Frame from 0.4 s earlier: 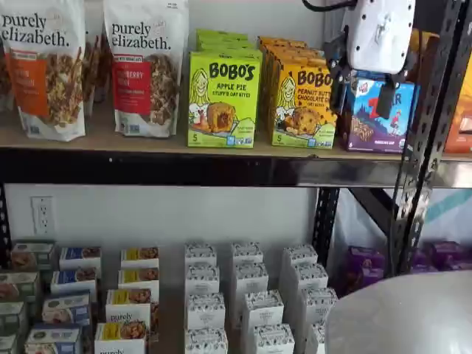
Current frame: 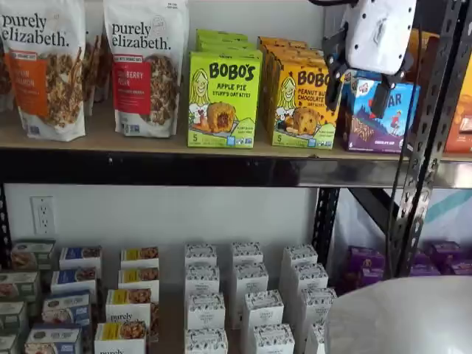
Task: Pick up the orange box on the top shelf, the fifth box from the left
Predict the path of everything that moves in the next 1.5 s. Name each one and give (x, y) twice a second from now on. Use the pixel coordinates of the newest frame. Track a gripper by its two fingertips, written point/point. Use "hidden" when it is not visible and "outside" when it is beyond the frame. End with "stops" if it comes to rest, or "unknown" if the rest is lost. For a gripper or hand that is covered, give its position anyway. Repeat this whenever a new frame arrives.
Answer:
robot gripper: (330, 110)/(377, 117) (329, 122)/(375, 125) (322, 117)/(365, 122) (317, 107)/(358, 111)

